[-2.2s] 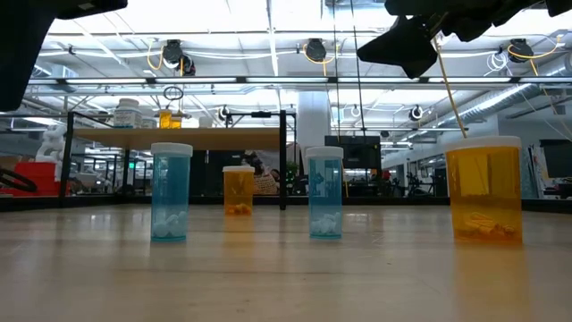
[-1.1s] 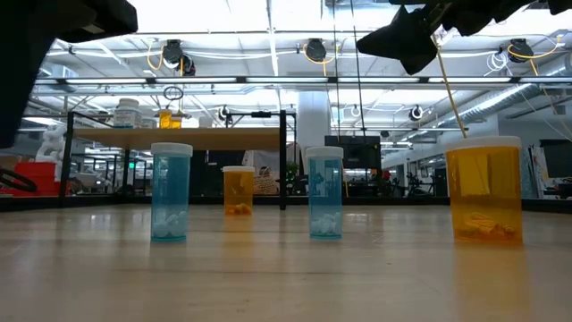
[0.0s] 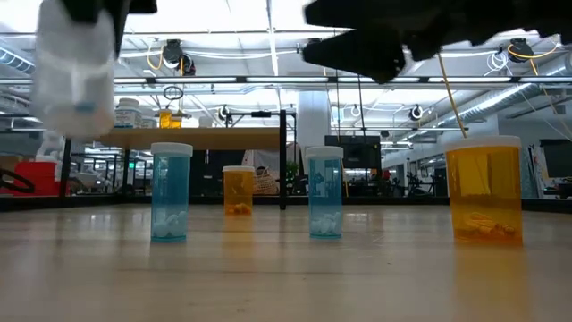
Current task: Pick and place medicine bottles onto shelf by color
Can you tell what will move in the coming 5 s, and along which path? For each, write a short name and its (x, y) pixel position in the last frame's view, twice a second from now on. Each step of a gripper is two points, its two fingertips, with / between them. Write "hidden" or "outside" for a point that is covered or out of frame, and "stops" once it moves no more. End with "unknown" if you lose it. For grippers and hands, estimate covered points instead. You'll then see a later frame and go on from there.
clear pill bottle with white cap: (76, 67) (194, 13) (246, 2) hidden hidden (253, 5) (261, 17) (270, 22) (272, 22) (262, 28) (252, 34)
robot's left gripper: (108, 58)/(90, 30) outside outside outside outside outside outside (257, 12)/(243, 15) (260, 21)/(251, 21) (258, 21)/(250, 20) (238, 34)/(234, 30)
robot's right gripper: (301, 25)/(301, 60) (240, 9)/(257, 43) outside/(249, 24) (238, 4)/(246, 16) outside/(240, 8) outside/(236, 29) (275, 16)/(262, 45) (284, 22)/(269, 49) (285, 21)/(269, 47) (282, 24)/(265, 52) (271, 64)/(258, 96)

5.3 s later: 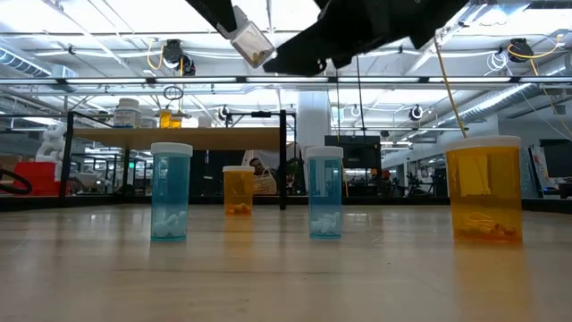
clear pill bottle with white cap: (247, 38) (252, 34) (261, 33) (272, 33) (283, 36) (297, 49) (310, 44) (316, 38) (316, 43) (317, 34) (317, 30)
robot's left gripper: (230, 37)/(231, 32) (233, 36)/(241, 28) (244, 32)/(251, 23) (260, 23)/(270, 7) (263, 16)/(271, 0) (270, 5)/outside (268, 0)/outside outside (301, 7)/outside (310, 9)/(313, 8) (313, 2)/outside
robot's right gripper: (278, 58)/(267, 73) (269, 38)/(263, 51) (267, 43)/(262, 51) (274, 51)/(268, 60) (293, 45)/(280, 61) (305, 63)/(293, 79) (325, 45)/(307, 65) (327, 42)/(309, 63) (327, 46)/(308, 65) (328, 35)/(308, 53) (340, 26)/(318, 45)

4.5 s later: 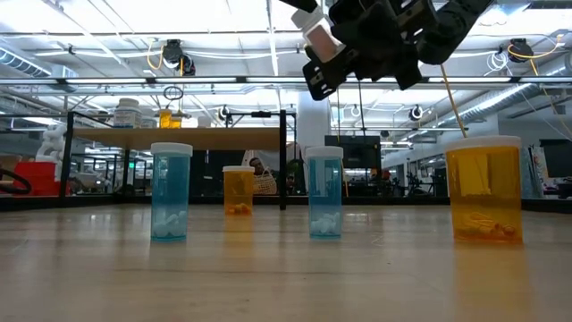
clear pill bottle with white cap: (317, 34) (317, 30) (316, 25) (314, 24) (312, 23) (311, 23) (310, 22) (286, 6) (251, 5) (212, 40) (191, 64)
robot's left gripper: (310, 9)/(313, 8) (313, 2)/outside (312, 4)/outside (308, 8)/(308, 1) (306, 18)/(308, 13) (301, 18)/(302, 16) (300, 19)/(303, 14) (276, 2)/outside outside (213, 38)/(219, 33) (187, 65)/(194, 61)
robot's right gripper: (328, 35)/(308, 53) (340, 26)/(318, 45) (326, 29)/(306, 47) (327, 26)/(307, 44) (317, 23)/(299, 43) (317, 23)/(299, 43) (323, 11)/(295, 44) (333, 19)/(310, 52) (356, 62)/(337, 80) (343, 82)/(330, 84) (343, 84)/(330, 84)

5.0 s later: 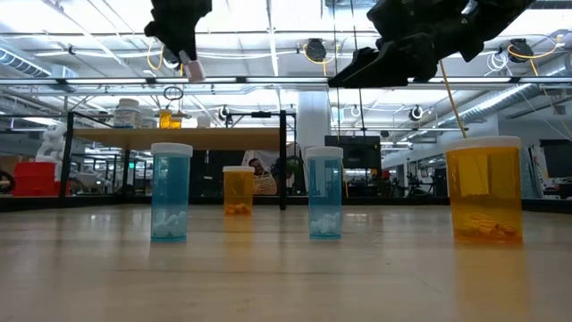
clear pill bottle with white cap: (191, 64) (188, 81) (190, 103) (188, 109) (188, 116) (188, 117) (190, 118) stops
robot's left gripper: (187, 65)/(194, 61) (184, 80)/(189, 77) (188, 100)/(189, 98) (186, 105)/(188, 104) (187, 119)/(187, 117) (189, 120)/(190, 118) (189, 120)/(190, 119) (191, 120)/(192, 119) (194, 119)/(195, 118) (192, 117)/(192, 119) (192, 116)/(190, 118)

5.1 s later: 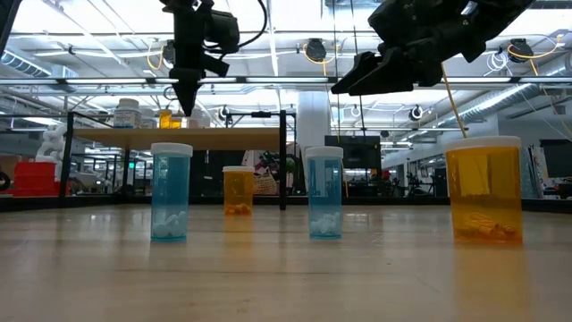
robot's left gripper: (190, 115)/(188, 117) (187, 97)/(187, 100) (208, 57)/(211, 55) (241, 46)/(245, 43) (246, 80)/(249, 79) (248, 99)/(253, 99) (248, 74)/(251, 63) (193, 20)/outside (198, 40)/(197, 17) (203, 45)/(204, 24) (208, 48)/(211, 29)
robot's right gripper: (348, 91)/(333, 91) (348, 91)/(333, 91) (348, 90)/(335, 93) (353, 78)/(340, 95) (340, 77)/(337, 91) (357, 58)/(342, 85) (368, 69)/(351, 103) (392, 34)/(369, 75) outside/(422, 52) (487, 58)/(426, 103) (388, 105)/(361, 136)

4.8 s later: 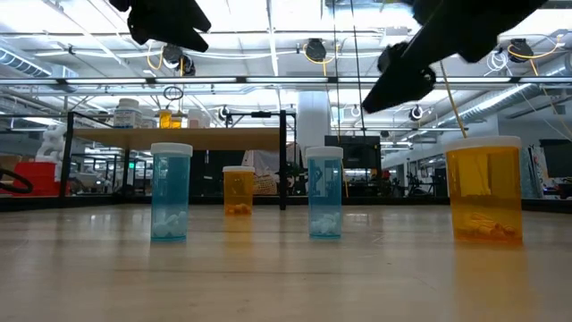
large orange pill bottle: (484, 190) (484, 190) (484, 190) (482, 190) (466, 180) (420, 130) (377, 96) (359, 92) (355, 88) (352, 81) (350, 75)
robot's left gripper: (207, 49)/(209, 30) (209, 48)/(212, 29) (212, 46)/(214, 26) (214, 43)/(217, 23) (215, 42)/(218, 21) (240, 8)/outside (279, 35)/(290, 15) (316, 86)/(334, 66) (337, 109)/(356, 99) (346, 108)/(362, 100) (349, 105)/(360, 99)
robot's right gripper: (407, 67)/(371, 110) (418, 101)/(377, 141) (489, 126)/(426, 155) (505, 155)/(444, 171) (492, 161)/(451, 169) (437, 117)/(408, 130) (378, 68)/(366, 83) (361, 77)/(354, 88) (358, 66)/(348, 79) (353, 60)/(344, 74) (353, 60)/(344, 73)

